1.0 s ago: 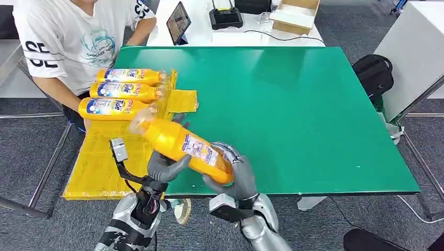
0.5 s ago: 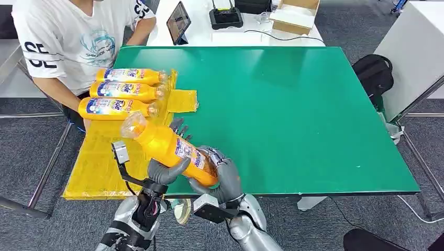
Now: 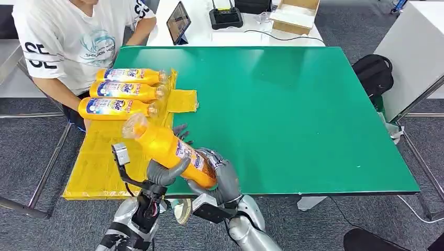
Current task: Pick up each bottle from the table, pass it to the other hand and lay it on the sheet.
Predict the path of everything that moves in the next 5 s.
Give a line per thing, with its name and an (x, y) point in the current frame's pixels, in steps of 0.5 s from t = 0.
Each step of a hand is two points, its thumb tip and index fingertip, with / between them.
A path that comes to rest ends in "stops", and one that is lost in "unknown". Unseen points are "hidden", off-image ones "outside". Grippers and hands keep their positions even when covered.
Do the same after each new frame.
orange detergent bottle: (171, 151) (167, 145) (142, 118) (107, 132) (101, 141) (103, 146) (108, 146) (112, 146) stops
left robot hand: (189, 159)/(185, 125) (188, 153)/(178, 129) (155, 130)/(129, 105) (117, 144)/(119, 115) (111, 150)/(114, 126) (112, 154)/(116, 131) (126, 152)/(124, 126) (135, 145)/(130, 116) (132, 135)/(129, 103) (129, 125)/(127, 90) (134, 122)/(127, 86)
right robot hand: (189, 182)/(196, 150) (178, 198)/(192, 153) (180, 196)/(192, 146) (208, 185)/(208, 133) (215, 183)/(211, 132) (213, 183)/(209, 133) (211, 183)/(207, 134) (213, 180)/(209, 133) (219, 172)/(218, 128) (225, 163)/(226, 122) (229, 160)/(230, 120)
human hand on the right: outside outside (402, 223)/(394, 230) (370, 222)/(365, 230) (373, 223)/(363, 225) (392, 226)/(370, 219) (416, 228)/(388, 216) (428, 227)/(407, 216) (423, 224)/(420, 220) (417, 220)/(434, 224) (422, 218)/(441, 224)

